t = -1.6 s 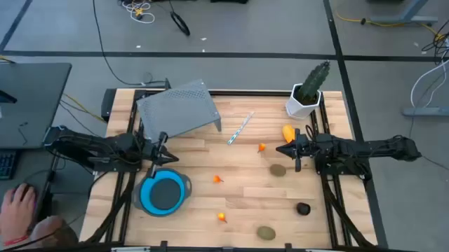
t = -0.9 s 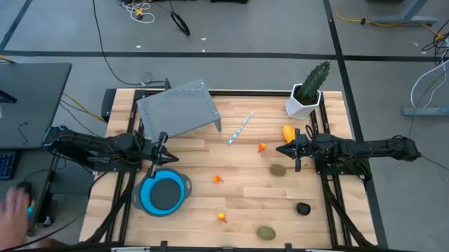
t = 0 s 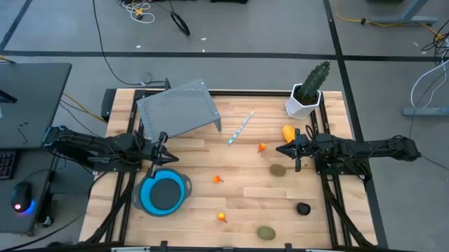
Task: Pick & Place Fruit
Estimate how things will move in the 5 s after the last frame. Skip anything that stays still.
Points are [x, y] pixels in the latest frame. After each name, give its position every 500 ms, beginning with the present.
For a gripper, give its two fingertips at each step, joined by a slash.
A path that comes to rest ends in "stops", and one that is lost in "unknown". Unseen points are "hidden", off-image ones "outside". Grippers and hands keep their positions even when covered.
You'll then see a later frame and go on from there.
robot's left gripper: [179, 159]/[179, 160] [179, 159]/[179, 160] [179, 159]/[179, 160] [179, 159]/[179, 160] [179, 157]/[178, 158] [180, 149]/[179, 150] [180, 150]/[180, 151] [185, 161]/[185, 162] [183, 190]/[183, 199] [169, 209]/[171, 219] [165, 206]/[169, 219]

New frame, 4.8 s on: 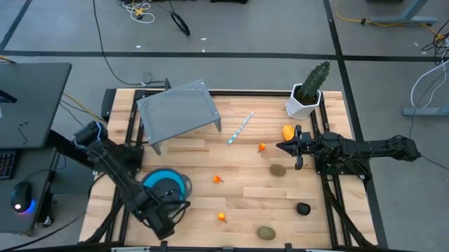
blue and gray colander: [162, 192] [162, 192] [163, 191] [163, 189] [160, 185] [160, 181] [171, 168] [180, 153] [176, 134] [173, 116] [167, 110]
robot's left gripper: [165, 211]/[169, 223] [164, 207]/[167, 221] [163, 204]/[165, 217] [165, 206]/[166, 212] [164, 207]/[164, 208] [165, 203]/[166, 204] [171, 191]/[172, 191] [188, 173]/[188, 174] [192, 152]/[192, 153] [174, 132]/[174, 134] [168, 128]/[168, 130]

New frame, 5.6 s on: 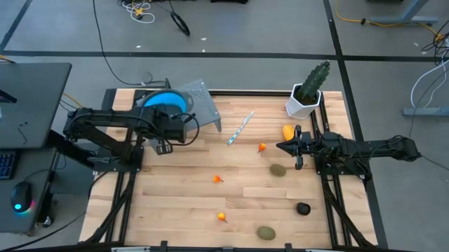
robot's left gripper: [167, 127]/[167, 129] [167, 127]/[167, 130] [166, 129]/[167, 132] [171, 132]/[173, 137] [168, 130]/[170, 133] [169, 129]/[169, 130] [169, 128]/[170, 129] [169, 127]/[169, 127] [168, 126]/[168, 127] [167, 125]/[170, 131] [166, 125]/[171, 134]

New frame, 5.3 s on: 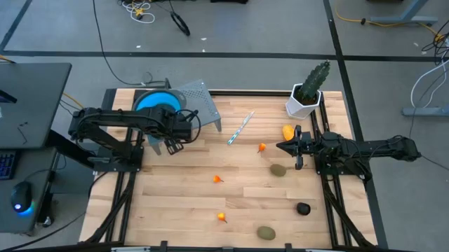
robot's left gripper: [167, 124]/[173, 135] [180, 121]/[186, 133] [207, 144]/[210, 158] [217, 168]/[219, 182] [216, 175]/[217, 188] [217, 175]/[218, 187] [216, 173]/[218, 184] [214, 173]/[216, 182] [217, 174]/[219, 182] [218, 175]/[220, 184] [215, 173]/[217, 181]

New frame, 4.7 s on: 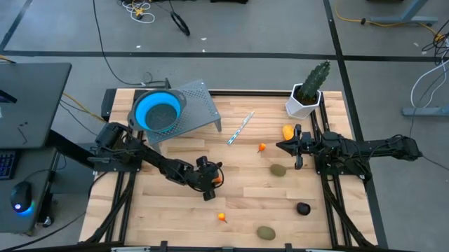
small red-orange fruit: [217, 179] [217, 179] [217, 179] [217, 179] [217, 179] [217, 180] [217, 180] [217, 180] [217, 179] [216, 178] [209, 169]
robot's left gripper: [218, 175]/[220, 183] [217, 174]/[219, 182] [217, 174]/[219, 185] [217, 172]/[220, 183] [217, 172]/[220, 182] [219, 173]/[221, 183] [217, 174]/[219, 184] [215, 175]/[217, 185] [214, 174]/[217, 183] [215, 176]/[216, 181] [211, 170]/[213, 175]

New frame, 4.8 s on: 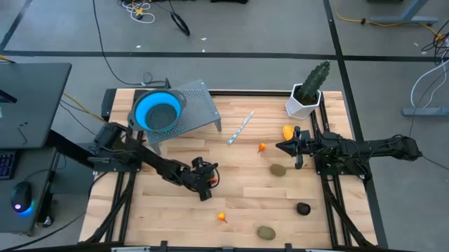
small red-orange fruit: [214, 178] [201, 155] [188, 133] [180, 124] [174, 119] [168, 115] hidden [172, 120] stops
robot's left gripper: [214, 176]/[215, 182] [205, 153]/[207, 159] [188, 125]/[193, 130] [175, 109]/[181, 113] [167, 105]/[173, 109] [169, 108]/[177, 113] [183, 113]/[190, 121] [201, 149]/[204, 158] [207, 185]/[208, 194] [214, 192]/[214, 202] [217, 198]/[216, 210]

